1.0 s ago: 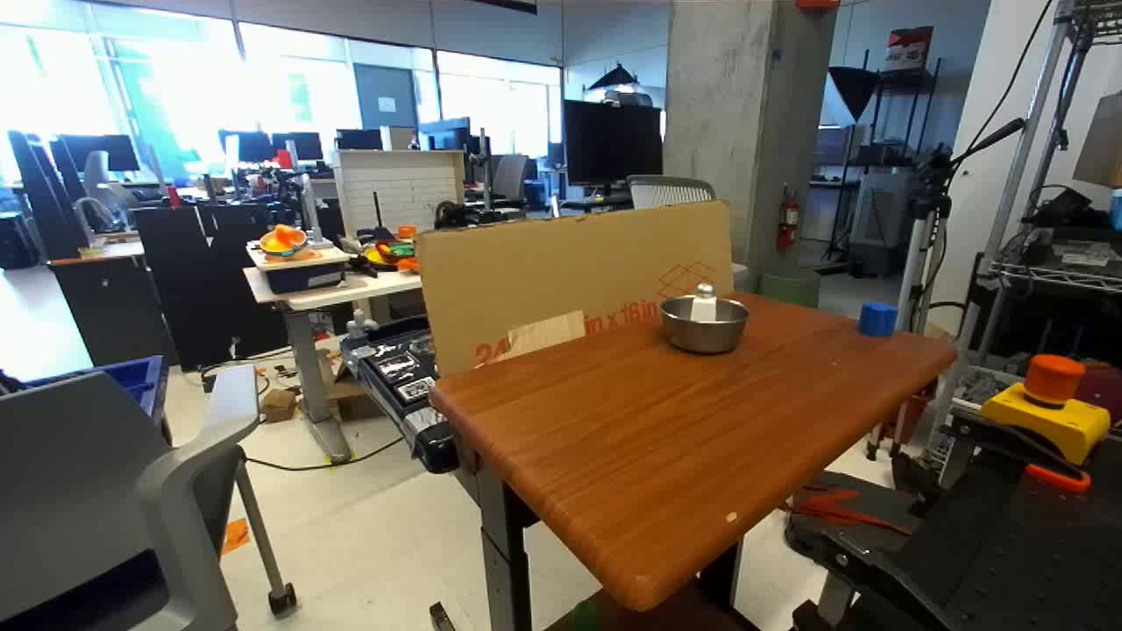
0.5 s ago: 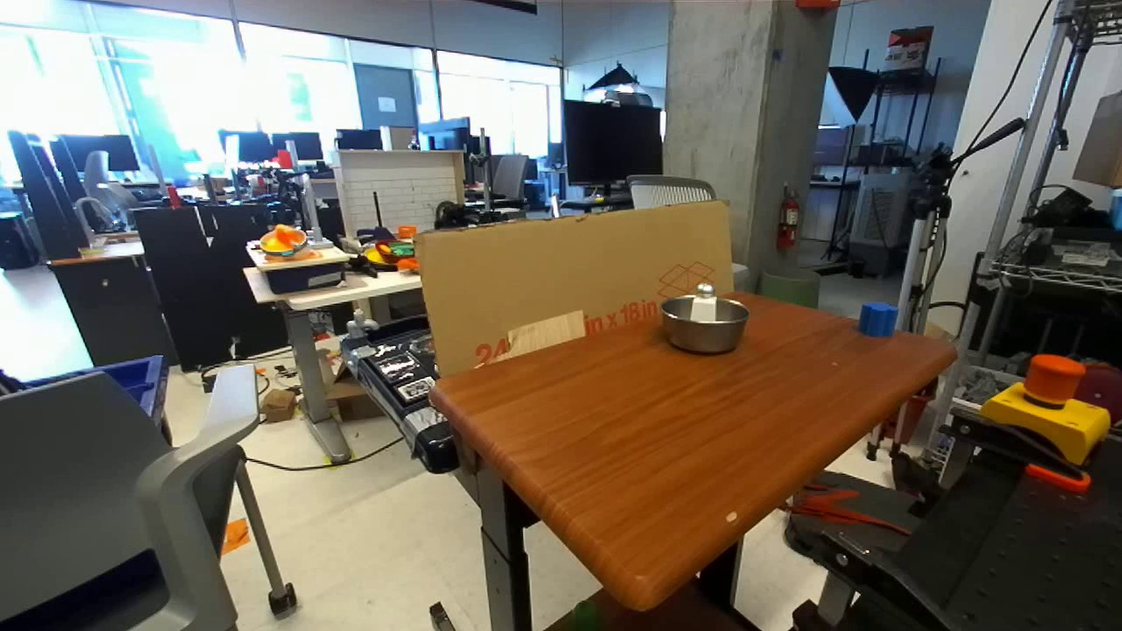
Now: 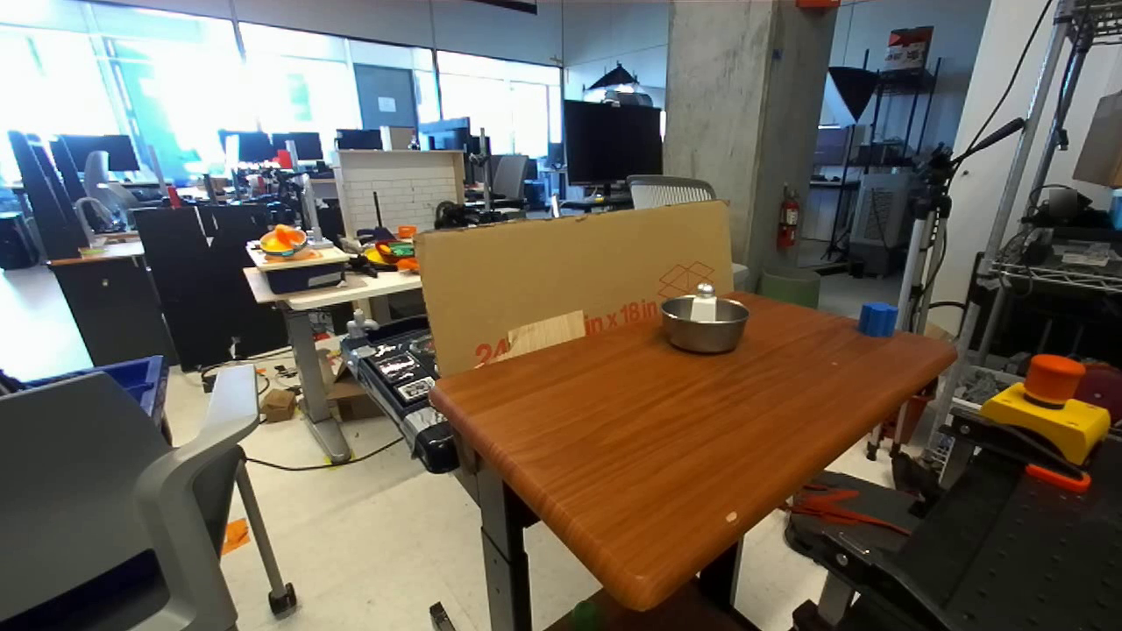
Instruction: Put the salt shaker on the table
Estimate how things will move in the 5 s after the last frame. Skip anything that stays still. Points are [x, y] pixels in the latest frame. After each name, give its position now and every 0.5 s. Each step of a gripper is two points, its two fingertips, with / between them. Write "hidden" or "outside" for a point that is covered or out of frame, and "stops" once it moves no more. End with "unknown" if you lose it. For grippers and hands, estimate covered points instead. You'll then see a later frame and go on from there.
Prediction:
white salt shaker: [703, 314] [703, 314] [703, 314] [703, 314] [703, 314] [704, 314] [707, 315] [710, 314] [722, 290] [804, 248] [818, 284]
gripper: outside outside [862, 128]/[791, 120] [791, 211]/[725, 212] [769, 235]/[706, 236] [751, 260]/[689, 262] [740, 284]/[694, 289] [720, 293]/[701, 295] [722, 266]/[704, 268] [823, 216]/[809, 219] [860, 241]/[851, 246]

